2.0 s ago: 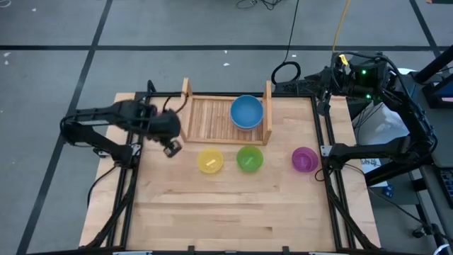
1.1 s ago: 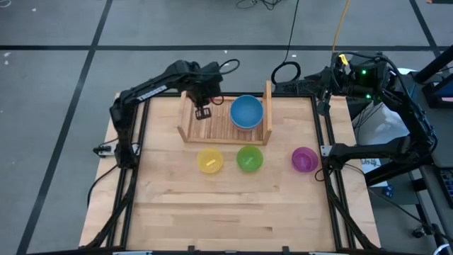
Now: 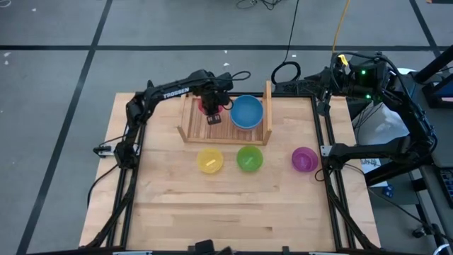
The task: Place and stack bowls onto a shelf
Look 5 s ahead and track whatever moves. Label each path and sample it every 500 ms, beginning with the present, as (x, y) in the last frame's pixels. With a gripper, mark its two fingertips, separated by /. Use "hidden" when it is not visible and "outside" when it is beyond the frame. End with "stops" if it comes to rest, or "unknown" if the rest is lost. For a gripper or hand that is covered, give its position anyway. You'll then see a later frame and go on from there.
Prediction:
robot's left gripper: (213, 114)/(213, 114) (212, 122)/(212, 122) (212, 122)/(212, 123) (212, 116)/(212, 118) (207, 112)/(207, 114) (192, 110)/(192, 112) (185, 113)/(186, 115) stops
robot's right gripper: (303, 85)/(305, 78) (303, 85)/(305, 78) (303, 85)/(305, 78) (303, 85)/(305, 78) (302, 94)/(303, 87) (301, 124)/(302, 117) (303, 141)/(304, 136) (300, 151)/(300, 146) (299, 148)/(299, 143) (302, 149)/(302, 144) (303, 148)/(303, 144)

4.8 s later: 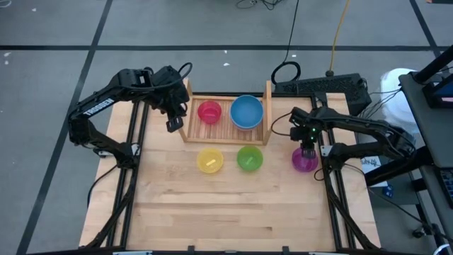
purple bowl: (305, 159) (304, 157) (303, 156) (300, 141) (291, 120) (267, 112) (240, 107) (225, 106) (226, 109) (228, 112) (230, 114)
robot's left gripper: (185, 113)/(186, 115) (185, 113)/(186, 115) (185, 113)/(186, 115) (183, 114)/(184, 116) (181, 115)/(181, 118) (178, 117)/(179, 119) (178, 117)/(178, 119) (177, 117)/(177, 119) (191, 119)/(190, 122) (200, 124)/(199, 126) (199, 121)/(199, 122)
robot's right gripper: (303, 148)/(303, 143) (300, 147)/(300, 143) (300, 145)/(300, 145) (301, 131)/(301, 131) (298, 106)/(298, 106) (265, 94)/(265, 94) (235, 88)/(235, 88) (227, 92)/(227, 92) (227, 92)/(227, 92) (227, 100)/(227, 100) (228, 100)/(228, 100)

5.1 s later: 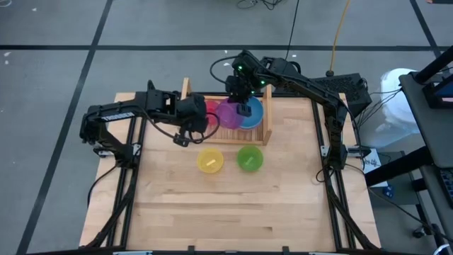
purple bowl: (230, 114) (234, 117) (237, 119) (239, 122) (239, 123) (239, 123) (237, 122) (230, 121) (223, 130) (219, 137) (219, 138)
robot's left gripper: (201, 121)/(200, 122) (204, 123)/(203, 124) (206, 119)/(206, 121) (212, 128)/(212, 129) (211, 129)/(211, 130) (214, 124)/(214, 125) (205, 126)/(204, 126) (187, 119)/(187, 119) (172, 107)/(172, 108) (168, 113)/(168, 113) (170, 116)/(171, 119)
robot's right gripper: (228, 101)/(228, 101) (234, 101)/(234, 101) (237, 109)/(237, 109) (237, 110)/(237, 110) (236, 111)/(236, 111) (236, 111)/(236, 111) (236, 111)/(236, 111) (226, 107)/(226, 107) (219, 115)/(219, 115) (215, 125)/(215, 125) (215, 125)/(215, 125)

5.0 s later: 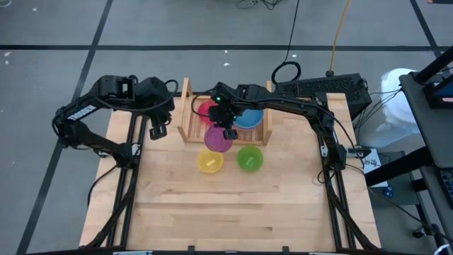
robot's left gripper: (170, 116)/(171, 119) (183, 138)/(181, 141) (196, 141)/(193, 144) (203, 144)/(201, 146) (204, 143)/(202, 146) (203, 143)/(200, 146) (204, 148)/(201, 151) (205, 152)/(203, 154) (205, 152)/(205, 152) stops

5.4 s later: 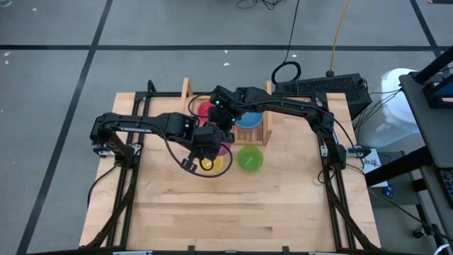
purple bowl: (218, 142) (218, 141) (219, 141) (223, 149) (221, 150) (220, 152) (220, 151) (220, 148) (223, 148) (225, 151) (222, 147)
robot's left gripper: (209, 151)/(209, 152) (209, 152)/(209, 152) (210, 148)/(208, 151) (211, 149)/(209, 152) (211, 153)/(208, 156) (211, 154)/(208, 157) (210, 160)/(208, 163) (211, 156)/(208, 159) stops
robot's right gripper: (214, 130)/(214, 130) (215, 129)/(215, 129) (215, 129)/(215, 129) (217, 137)/(217, 137) (214, 140)/(214, 140) (216, 140)/(216, 140) (217, 139)/(217, 139) (216, 137)/(216, 137) (219, 137)/(219, 137) (219, 142)/(219, 142) (219, 134)/(219, 134)

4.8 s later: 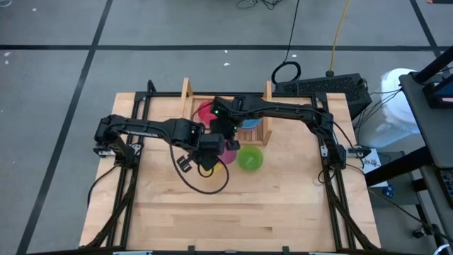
purple bowl: (223, 150) (221, 142) (223, 146) (225, 149) (226, 150) (223, 140) (220, 132) (219, 128) stops
robot's left gripper: (209, 154)/(206, 157) (211, 151)/(208, 154) (208, 152)/(206, 155) (204, 146)/(201, 149) (211, 151)/(208, 153) (212, 149)/(211, 153) (213, 140)/(214, 143) (205, 139)/(208, 140) (209, 138)/(212, 139) (211, 135)/(214, 136) (207, 133)/(210, 134)
robot's right gripper: (218, 139)/(218, 139) (222, 133)/(222, 133) (221, 135)/(221, 135) (222, 139)/(222, 139) (222, 141)/(222, 141) (224, 127)/(224, 127) (223, 120)/(223, 120) (221, 118)/(221, 118) (220, 114)/(220, 114) stops

